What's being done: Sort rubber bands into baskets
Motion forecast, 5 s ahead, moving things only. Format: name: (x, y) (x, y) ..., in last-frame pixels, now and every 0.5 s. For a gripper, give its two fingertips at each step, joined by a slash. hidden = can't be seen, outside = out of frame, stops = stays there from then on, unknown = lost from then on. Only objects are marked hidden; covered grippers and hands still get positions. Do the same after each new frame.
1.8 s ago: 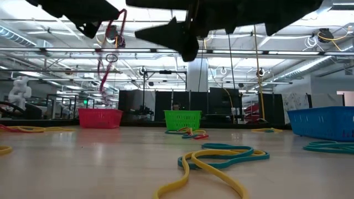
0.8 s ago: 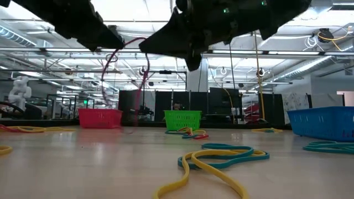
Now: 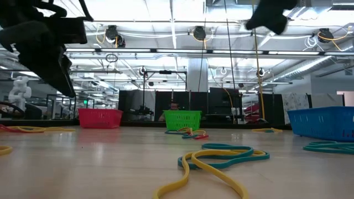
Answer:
red rubber band: (243, 61) (304, 80) hidden hidden hidden hidden hidden hidden hidden hidden hidden
red rubber band: (12, 128) (12, 128) (12, 128) (12, 128) (12, 128) (12, 128) (13, 126) (18, 118) (33, 112) (75, 89) (115, 74)
robot's left gripper: (74, 96)/(70, 94) (74, 95)/(70, 92) (62, 99)/(55, 95) (27, 110)/(23, 110) (5, 117)/(1, 124) (3, 122)/outside outside (13, 108)/(12, 109) (40, 100)/(39, 101) (63, 95)/(63, 95) (122, 58)/(121, 58)
robot's right gripper: (246, 29)/(246, 29) (303, 54)/(303, 54) (318, 74)/(318, 74) (329, 84)/(330, 83) (335, 83)/(334, 81) (332, 84)/(332, 82) (329, 84)/(330, 82) (325, 85)/(325, 83) (312, 85)/(312, 85) (230, 48)/(229, 56) (159, 26)/(160, 36)

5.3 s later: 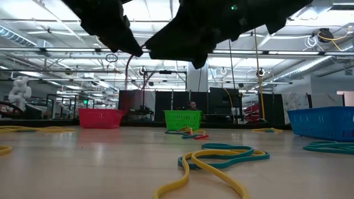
red rubber band: (137, 83) (137, 85) (137, 77) (183, 93) (243, 93) (284, 100) (302, 109) (324, 103) (319, 105) (314, 108) hidden
robot's left gripper: (140, 54)/(140, 53) (140, 58)/(139, 58) (144, 61)/(143, 60) (106, 98)/(95, 100) (93, 110)/(91, 120) (89, 116)/(84, 125) (89, 116)/(84, 125) (91, 114)/(84, 124) (100, 106)/(94, 118) (114, 99)/(119, 100) (119, 97)/(123, 94)
robot's right gripper: (148, 46)/(151, 55) (145, 43)/(148, 51) (144, 40)/(144, 41) (170, 60)/(170, 60) (247, 58)/(247, 58) (278, 70)/(278, 70) (303, 85)/(303, 85) outside (346, 93)/(346, 93) (338, 99)/(340, 98) (292, 71)/(293, 74)

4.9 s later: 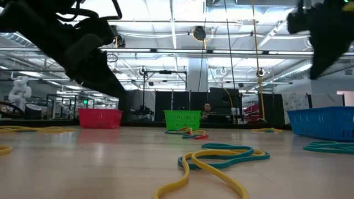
red rubber band: (194, 134) (194, 134) (194, 134) (194, 134) (195, 134) (187, 108) (221, 54) (267, 70) (313, 82) (326, 89) (328, 92)
yellow rubber band: (191, 132) (191, 132) (191, 132) (191, 132) (191, 132) (181, 124) (184, 132) stops
robot's left gripper: (119, 96)/(124, 94) (119, 96)/(125, 94) (119, 101)/(126, 98) (119, 101)/(125, 99) (119, 101)/(125, 99) (119, 101)/(124, 100) (118, 102)/(123, 101) (118, 102)/(123, 101) (118, 102)/(122, 101) (120, 89)/(124, 85) (120, 88)/(123, 84)
robot's right gripper: (311, 79)/(312, 79) (234, 70)/(235, 74) (188, 108)/(195, 111) (183, 126)/(190, 129) (183, 130)/(185, 130) (189, 81)/(189, 81) (211, 23)/(211, 23) (265, 45)/(265, 45) (298, 49)/(298, 49) (329, 67)/(329, 67) (323, 77)/(323, 77)

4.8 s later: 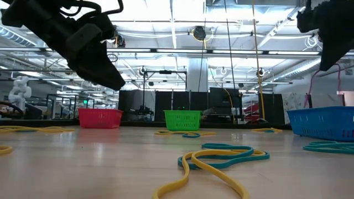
red rubber band: (324, 90) (335, 96) (337, 102) hidden hidden hidden hidden hidden hidden hidden hidden
robot's left gripper: (120, 88)/(123, 84) (120, 88)/(123, 84) (120, 88)/(123, 84) (120, 88)/(122, 84) (120, 87)/(123, 83) (120, 88)/(122, 85) (128, 92)/(128, 91) (157, 99)/(159, 100) (177, 109)/(178, 113) (176, 122)/(175, 125) (171, 126)/(171, 127)
robot's right gripper: (324, 71)/(324, 71) (324, 84)/(324, 84) (338, 88)/(339, 88) (341, 88)/(342, 88) (346, 87)/(347, 88) (324, 86)/(325, 88) (240, 45)/(240, 51) (229, 67)/(228, 70) (226, 69)/(223, 70) (223, 73)/(221, 73) (226, 75)/(225, 77)

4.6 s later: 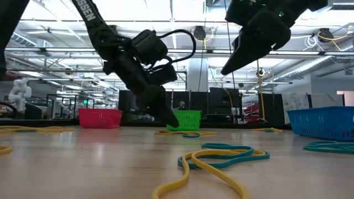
teal rubber band: (185, 134) (185, 134) (185, 134) (185, 134) (185, 134) (185, 134) (184, 129) (178, 106) (163, 96) (140, 103) (128, 90)
yellow rubber band: (185, 133) (185, 133) (185, 133) (185, 133) (185, 133) (185, 133) (185, 132) (186, 128) (184, 128) (178, 131) (150, 126)
robot's left gripper: (176, 123)/(176, 125) (169, 127)/(170, 128) (167, 129)/(167, 130) (170, 127)/(170, 126) (168, 128)/(168, 128) (165, 132)/(165, 132) (168, 122)/(168, 122) (176, 69)/(176, 69) (157, 65)/(157, 65) (121, 80)/(121, 80) (120, 59)/(120, 59)
robot's right gripper: (223, 74)/(222, 74) (228, 77)/(227, 78) (230, 75)/(229, 77) (230, 75)/(229, 77) (230, 75)/(229, 77) (230, 75)/(229, 77) (230, 75)/(229, 77) (229, 74)/(227, 76) (228, 74)/(228, 76) (222, 70)/(222, 72) (216, 66)/(216, 69)

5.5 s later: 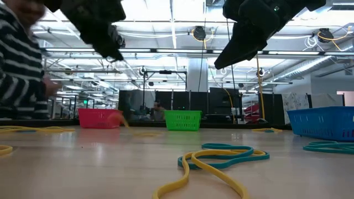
teal rubber band: (125, 91) (101, 103) (118, 91) (104, 94) (99, 97) (100, 101) (102, 103) hidden hidden hidden hidden
yellow rubber band: (132, 127) (128, 135) stops
robot's left gripper: (121, 59)/(121, 59) (109, 74)/(109, 74) (112, 65)/(112, 65) (100, 70)/(100, 70) (97, 74)/(97, 74) (101, 83)/(101, 83) (99, 85)/(100, 85) (99, 86)/(103, 88) (75, 94)/(77, 94) (26, 106)/(26, 109) (10, 118)/(7, 122)
robot's right gripper: (216, 66)/(216, 68) (215, 66)/(216, 69) (215, 66)/(216, 69) (215, 66)/(216, 69) (216, 66)/(216, 69) (215, 66)/(216, 69) (215, 66)/(216, 69) (216, 66)/(216, 69) (218, 69)/(219, 71) (223, 69)/(223, 72) (223, 69)/(223, 72)

